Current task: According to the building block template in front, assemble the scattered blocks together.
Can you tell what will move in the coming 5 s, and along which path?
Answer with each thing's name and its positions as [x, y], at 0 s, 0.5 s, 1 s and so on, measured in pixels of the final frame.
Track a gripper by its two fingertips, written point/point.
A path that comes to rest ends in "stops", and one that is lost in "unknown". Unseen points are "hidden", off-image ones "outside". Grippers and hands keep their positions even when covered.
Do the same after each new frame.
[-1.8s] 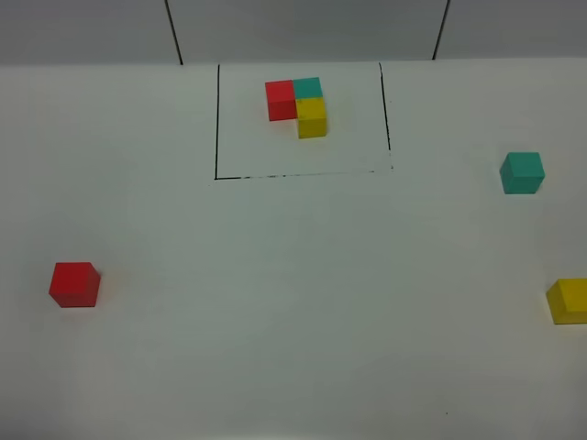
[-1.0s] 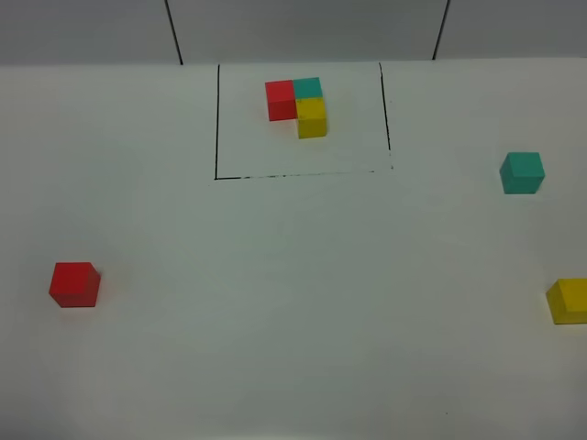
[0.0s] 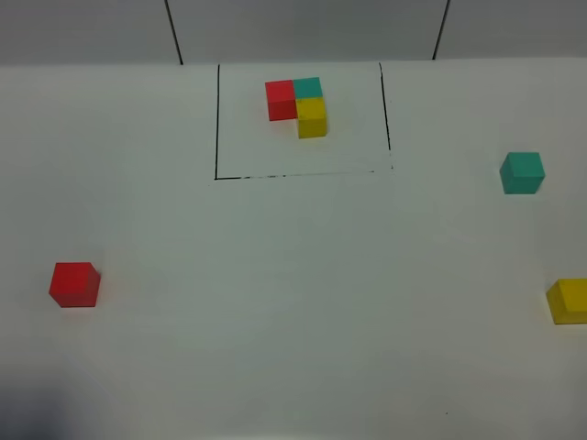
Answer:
red cube: [75, 284] [75, 284] [75, 284] [75, 284] [75, 284] [75, 284] [76, 284] [82, 282] [137, 262] [248, 224] [298, 209]
left gripper: outside outside outside [81, 281]/[3, 282] [101, 292]/[15, 294] [106, 298]/[28, 300] [104, 303]/[37, 304] [99, 305]/[51, 299] [145, 289]/[115, 274] [250, 257]/[238, 226] [294, 245]/[292, 208]

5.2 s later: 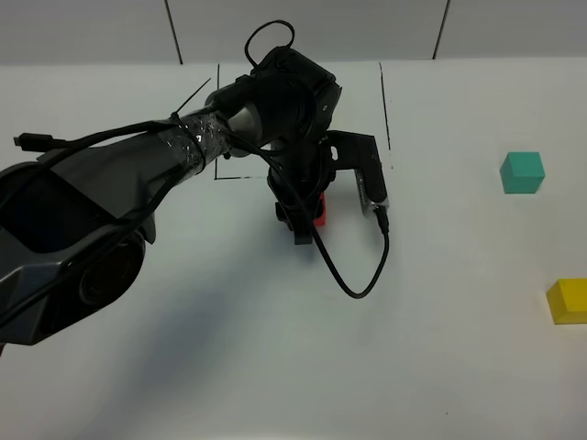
left gripper: [304, 241]/[303, 204] [305, 247]/[305, 210] [305, 247]/[305, 210] [305, 247]/[305, 210] [305, 247]/[305, 210] [305, 243]/[305, 198] [306, 235]/[305, 183] [308, 219]/[290, 169] [239, 161]/[197, 128] [155, 139]/[94, 124] [106, 145]/[39, 138]

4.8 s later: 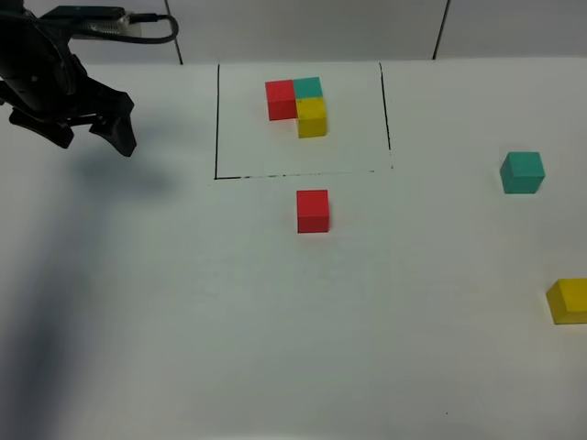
left gripper: [128, 154]/[66, 147] [74, 133]/[0, 126] outside outside outside outside outside outside outside outside outside

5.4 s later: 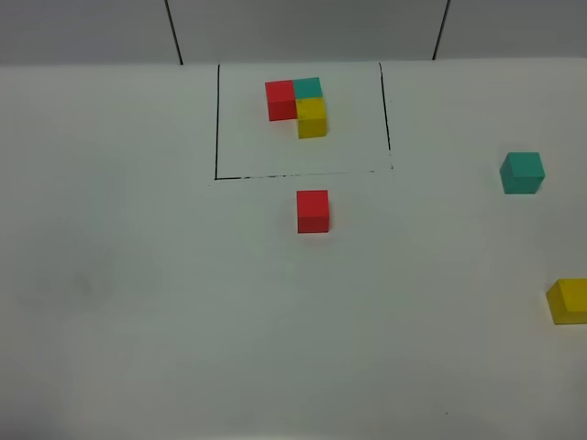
right gripper: outside outside outside [564, 323]/[585, 323] [543, 283]/[585, 279] [510, 221]/[585, 211] [487, 173]/[585, 160] [496, 170]/[585, 160] [495, 164]/[575, 156] [494, 183]/[568, 176] [504, 195]/[558, 189]

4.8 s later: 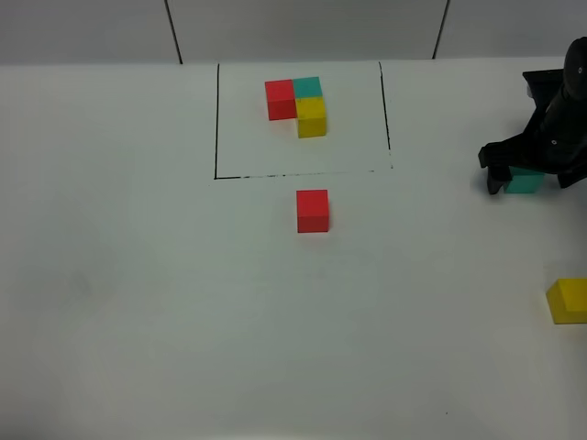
teal cube: [522, 173] [525, 180] [444, 207] [393, 209] [373, 209] [363, 214] [358, 213] [355, 211] [350, 211] [346, 212] [344, 213]
right gripper: [493, 192]/[564, 186] [513, 199]/[548, 192] [448, 231]/[459, 200] [416, 243]/[410, 203] [402, 244]/[394, 204] [390, 245]/[383, 207] [383, 245]/[378, 206] [380, 244]/[376, 205] [376, 245]/[372, 205] [372, 246]/[367, 207] [369, 247]/[365, 207]

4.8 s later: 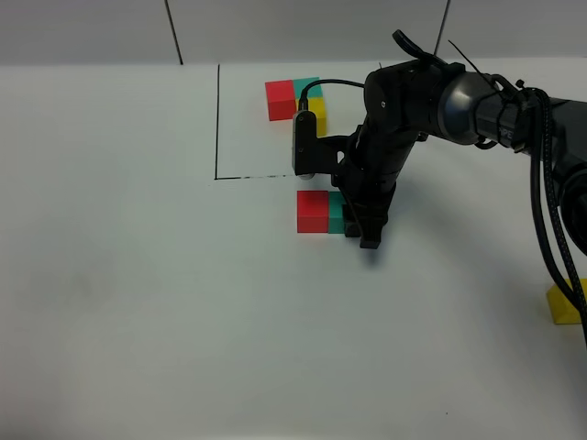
right gripper: [369, 247]/[365, 207] [369, 247]/[365, 207] [369, 247]/[365, 207] [368, 248]/[365, 205] [365, 248]/[366, 199] [375, 237]/[383, 185] [409, 230]/[426, 184] [432, 243]/[469, 203] [467, 256]/[530, 229] [520, 279]/[585, 267] [544, 300]/[585, 289]

